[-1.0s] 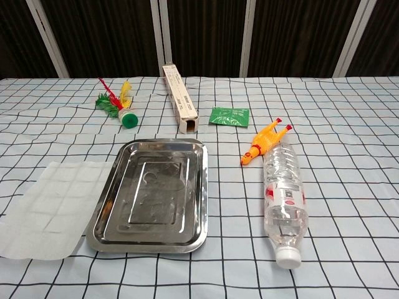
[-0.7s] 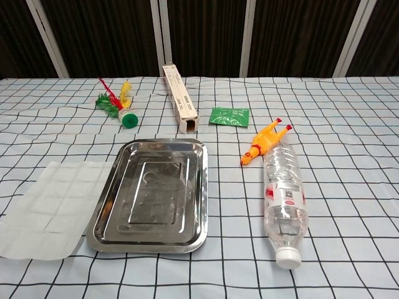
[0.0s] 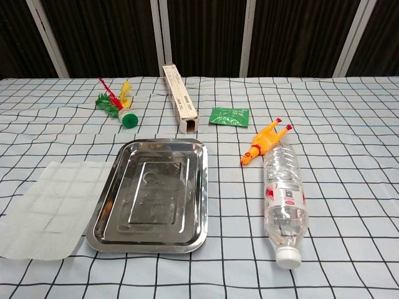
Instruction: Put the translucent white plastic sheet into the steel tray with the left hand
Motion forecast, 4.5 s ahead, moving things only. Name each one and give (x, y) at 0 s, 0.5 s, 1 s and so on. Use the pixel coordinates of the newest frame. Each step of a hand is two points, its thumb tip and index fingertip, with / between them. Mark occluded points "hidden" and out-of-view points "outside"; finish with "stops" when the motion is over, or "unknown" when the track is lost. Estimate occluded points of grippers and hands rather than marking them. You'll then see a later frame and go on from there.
translucent white plastic sheet: (53, 209) (53, 209) (55, 207) (57, 182) (84, 125) (152, 132) (153, 178) (153, 194) stops
left robot hand: outside (0, 249)/(9, 216) (5, 252)/(14, 240) (13, 190)/(12, 186) (55, 96)/(55, 91) (120, 107)/(122, 101) (118, 184)/(120, 180) (116, 219)/(147, 179) (62, 222)/(111, 142) (24, 213)/(72, 129)

